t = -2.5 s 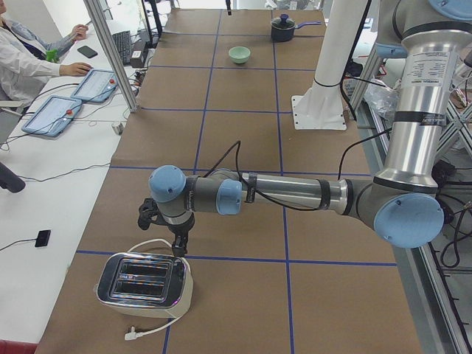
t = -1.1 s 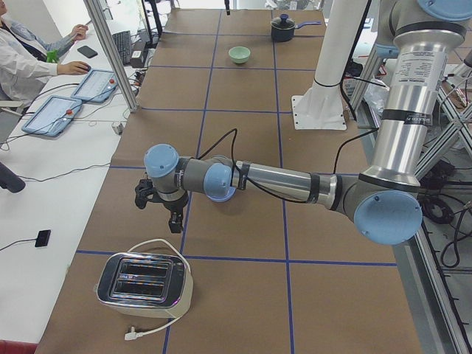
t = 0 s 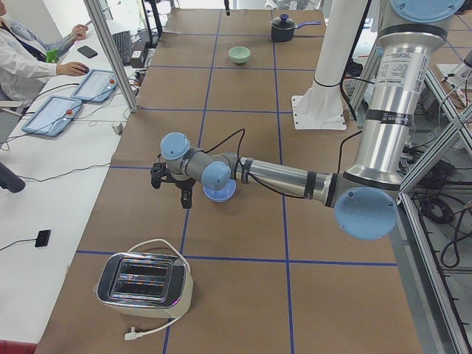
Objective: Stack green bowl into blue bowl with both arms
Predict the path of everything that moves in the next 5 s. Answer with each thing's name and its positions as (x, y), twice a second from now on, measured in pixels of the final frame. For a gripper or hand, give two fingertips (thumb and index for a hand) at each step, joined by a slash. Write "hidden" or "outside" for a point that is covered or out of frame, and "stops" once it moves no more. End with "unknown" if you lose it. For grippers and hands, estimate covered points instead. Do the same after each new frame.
robot's left gripper: (189, 205)/(191, 184) (193, 205)/(194, 185) (205, 206)/(206, 186) (209, 206)/(210, 186) (209, 205)/(211, 184) (202, 215)/(206, 194) (192, 236)/(198, 213) (193, 244)/(200, 220) stops

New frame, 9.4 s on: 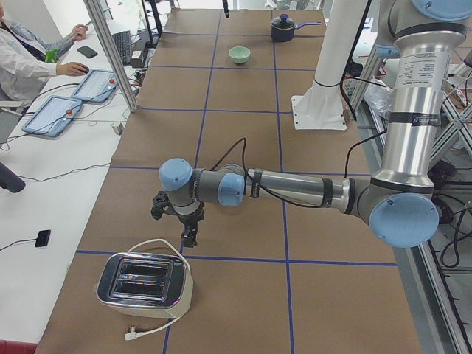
hand on the left: (80, 64)/(89, 68) (77, 59)/(85, 61) (83, 51)/(90, 54) (88, 46)/(96, 49) stops
robot's left gripper: (194, 244)/(201, 220) (194, 241)/(200, 218) (194, 239)/(199, 215) (194, 239)/(199, 215) (193, 237)/(199, 214) (194, 223)/(198, 200) (201, 208)/(202, 187) (213, 201)/(213, 181) (213, 211)/(214, 191) (216, 208)/(216, 192) (217, 201)/(217, 196)
robot's right gripper: (227, 19)/(226, 14) (227, 19)/(226, 14) (227, 19)/(226, 14) (227, 19)/(226, 14) (227, 19)/(226, 14) (226, 19)/(224, 14) (224, 20)/(222, 14) (221, 22)/(219, 16) (222, 28)/(218, 22) stops

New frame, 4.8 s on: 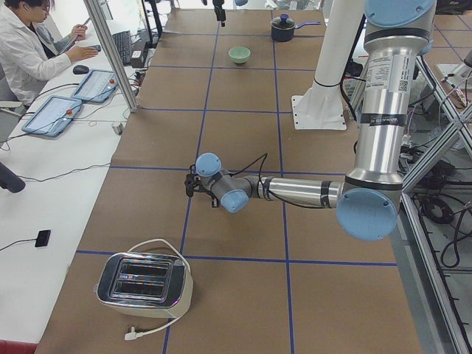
blue bowl: hidden hidden hidden (213, 132) (216, 111) (220, 99) (226, 98) (229, 103) stops
robot's left gripper: (217, 202)/(217, 195) (217, 197)/(217, 196) (214, 176)/(214, 175) (214, 142)/(214, 142) (219, 120)/(218, 119) (227, 111)/(227, 110) (230, 111)/(230, 110) (231, 115)/(231, 114) (232, 115)/(231, 111) (231, 114)/(229, 101) (214, 117)/(213, 102)
robot's right gripper: (223, 28)/(219, 23) (223, 29)/(219, 23) (224, 29)/(219, 24) (224, 31)/(219, 27) (226, 34)/(222, 30) (231, 39)/(226, 36) (235, 45)/(230, 42) (235, 46)/(230, 42) (235, 46)/(230, 42) (236, 48)/(231, 44) (236, 52)/(232, 48)

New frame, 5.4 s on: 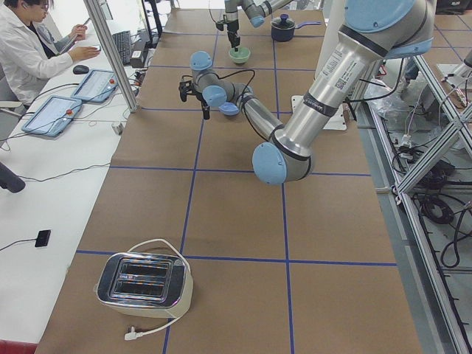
green bowl: (239, 55) (238, 55) (237, 55) (235, 55) (227, 60) (223, 67) (226, 78) (228, 88) (230, 95) stops
robot's left gripper: (206, 119)/(205, 104) (205, 120)/(203, 104) (204, 120)/(203, 104) (200, 124)/(199, 108) (191, 138)/(193, 121) (185, 161)/(190, 143) (184, 182)/(190, 164) (186, 189)/(192, 171) stops
robot's right gripper: (236, 53)/(233, 50) (236, 53)/(234, 52) (234, 53)/(234, 53) (232, 53)/(231, 53) (223, 56)/(223, 56) (219, 63)/(218, 63) (223, 78)/(223, 78) (226, 86)/(226, 85) (230, 90)/(230, 90) (230, 91)/(230, 90) (228, 94)/(228, 94)

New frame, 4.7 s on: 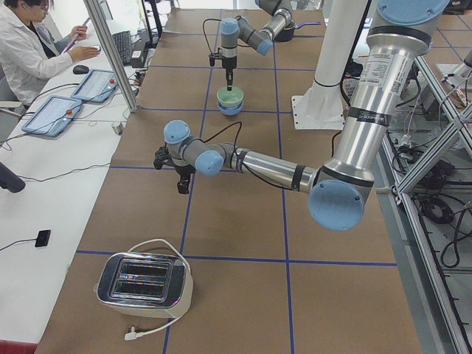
robot's left gripper: (186, 192)/(192, 174) (187, 193)/(193, 174) (187, 193)/(193, 175) (186, 193)/(192, 175) (186, 193)/(192, 174) (186, 192)/(192, 174) (182, 190)/(188, 172) (172, 193)/(179, 173) (158, 222)/(168, 200) (168, 251)/(178, 227) (181, 264)/(190, 238)
robot's right gripper: (229, 92)/(229, 91) (228, 95)/(228, 94) (228, 95)/(228, 94) (228, 95)/(228, 94) (228, 95)/(228, 94) (227, 96)/(226, 90) (214, 84)/(215, 76) (204, 59)/(206, 53) (208, 36)/(210, 30) (215, 18)/(217, 12) (227, 10)/(228, 3)

